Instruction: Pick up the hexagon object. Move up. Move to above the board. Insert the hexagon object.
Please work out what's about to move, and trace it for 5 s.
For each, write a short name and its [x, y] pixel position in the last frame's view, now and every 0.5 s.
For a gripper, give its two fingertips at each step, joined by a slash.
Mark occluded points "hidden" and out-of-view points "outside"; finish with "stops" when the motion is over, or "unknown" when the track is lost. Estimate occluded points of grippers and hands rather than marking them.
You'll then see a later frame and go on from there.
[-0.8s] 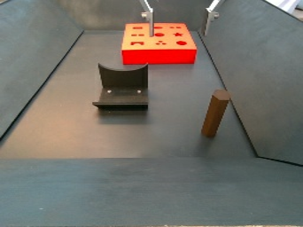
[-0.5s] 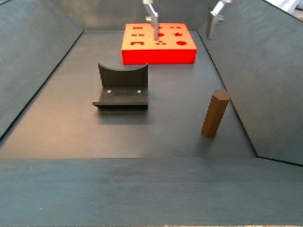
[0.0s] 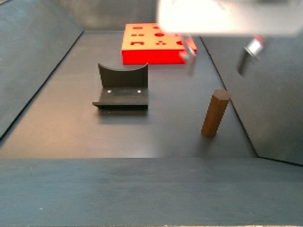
brown hexagonal peg: [216, 113] [217, 113] [220, 113] [223, 113] [225, 112] [226, 109] [232, 97] [224, 68] [222, 39] [217, 15] [203, 4]
gripper: [193, 75]/[239, 74] [215, 101]/[259, 100] [207, 108]/[249, 106] [220, 109]/[238, 108] [219, 109]/[237, 108] [219, 105]/[238, 105] [225, 91]/[245, 91] [217, 62]/[239, 64] [212, 25]/[236, 28] outside outside

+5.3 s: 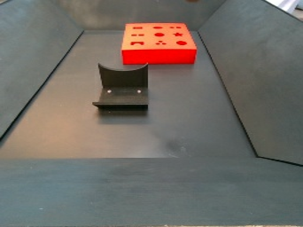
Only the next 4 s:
brown hexagonal peg: [192, 0] hidden hidden hidden hidden [182, 14] [183, 23] [183, 26] [180, 36]
gripper: outside outside outside outside outside [176, 6]/[189, 7] [178, 17]/[191, 19] [177, 19]/[189, 21] [173, 29]/[185, 31]

